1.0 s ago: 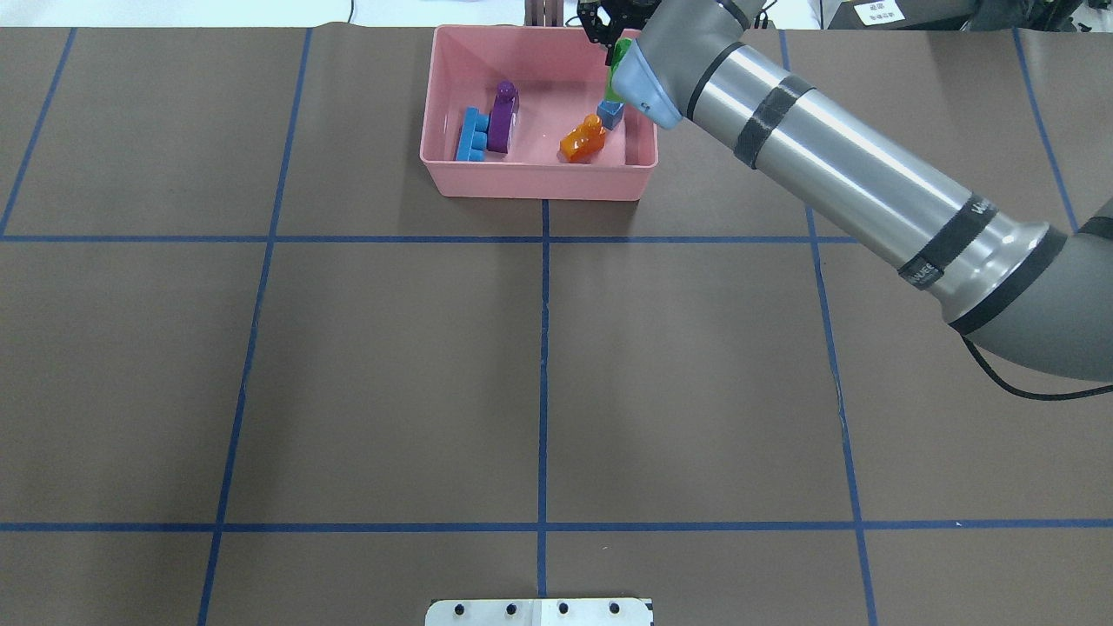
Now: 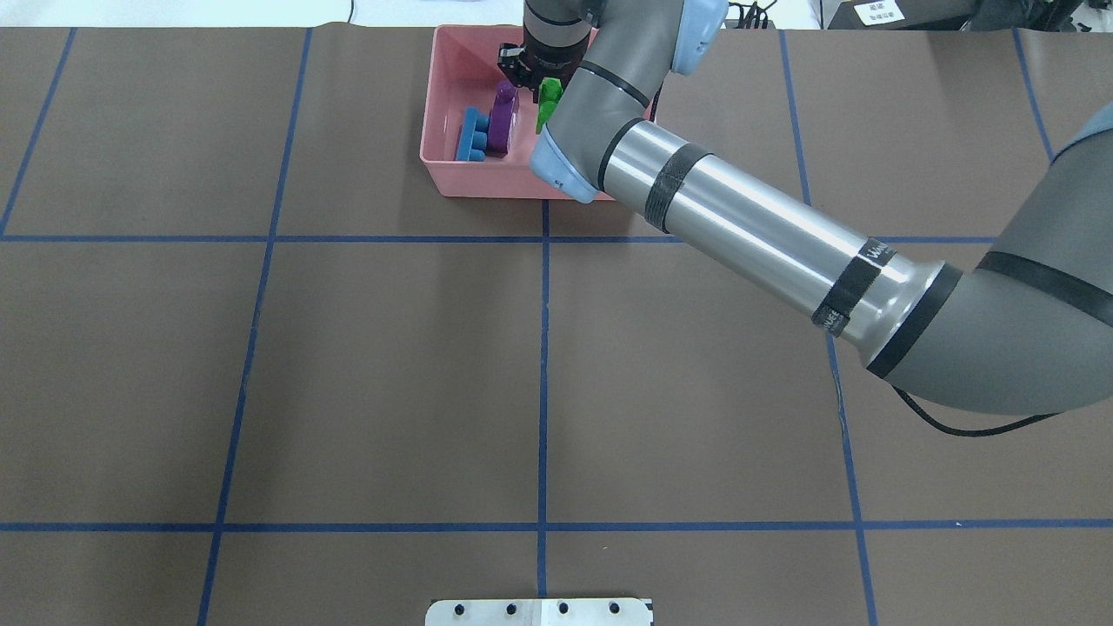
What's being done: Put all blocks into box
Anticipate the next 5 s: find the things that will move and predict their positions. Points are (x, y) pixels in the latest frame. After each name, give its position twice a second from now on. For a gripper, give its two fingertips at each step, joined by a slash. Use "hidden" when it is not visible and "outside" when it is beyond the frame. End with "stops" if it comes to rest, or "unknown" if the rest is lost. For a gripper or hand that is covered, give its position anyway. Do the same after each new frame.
green block: (550, 104) (526, 151) stops
robot's right gripper: (541, 98)/(564, 101) (518, 94)/(579, 102) (581, 62)/(647, 64) (765, 41)/(831, 34) (988, 67)/(1051, 52) outside outside outside outside outside outside

